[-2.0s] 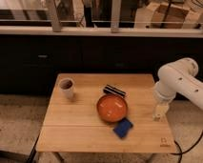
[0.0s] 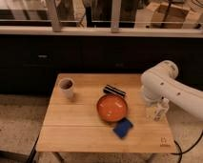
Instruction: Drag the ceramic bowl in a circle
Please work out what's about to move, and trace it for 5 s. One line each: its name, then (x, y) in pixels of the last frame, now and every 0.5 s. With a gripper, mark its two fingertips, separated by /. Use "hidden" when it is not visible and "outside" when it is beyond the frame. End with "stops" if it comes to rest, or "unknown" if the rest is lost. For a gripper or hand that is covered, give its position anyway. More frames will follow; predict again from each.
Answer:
robot's right gripper: (148, 119)/(139, 97) (143, 119)/(131, 98) (140, 119)/(128, 99) (139, 120)/(126, 100) (136, 121)/(123, 101) (135, 121)/(121, 102) (133, 122)/(118, 104) (130, 121)/(115, 107) (119, 117)/(113, 112) (114, 116)/(112, 115) (113, 119)/(111, 118)

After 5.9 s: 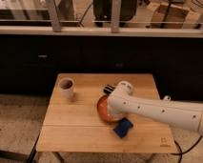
robot's right gripper: (113, 120)/(111, 118) (114, 118)/(112, 116) (114, 118)/(112, 116) (124, 116)/(112, 109) (133, 115)/(113, 104) (135, 114)/(115, 105) (137, 116)/(118, 107) (132, 117)/(118, 110) (128, 116)/(118, 111) (127, 115)/(119, 111) (126, 115)/(118, 112)

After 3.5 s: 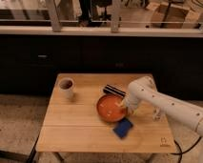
orange ceramic bowl: (112, 108) (112, 108) (110, 107) (109, 107) (110, 107) (111, 107) (113, 110) (105, 116) (94, 121) (90, 112) (98, 105)
blue sponge: (123, 128) (123, 128) (123, 128) (123, 128) (123, 128) (123, 128) (123, 130) (125, 132) (126, 134) stops
robot's right gripper: (132, 117)/(118, 110) (128, 116)/(118, 111) (127, 115)/(119, 111) (126, 115)/(118, 112) (122, 114)/(120, 113) (123, 113)/(122, 113) (127, 120)/(125, 119) (123, 132)/(122, 131) (109, 128)/(108, 128) (104, 116)/(103, 116) (111, 109)/(110, 108)

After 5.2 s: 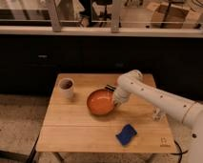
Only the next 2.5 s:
orange ceramic bowl: (101, 102) (112, 106) (115, 117) (102, 123) (92, 121) (88, 116)
robot's right gripper: (116, 108)/(114, 107) (126, 114)/(125, 113) (130, 127)/(129, 126) (117, 130)/(115, 129) (108, 125)/(106, 124) (102, 114)/(101, 113)

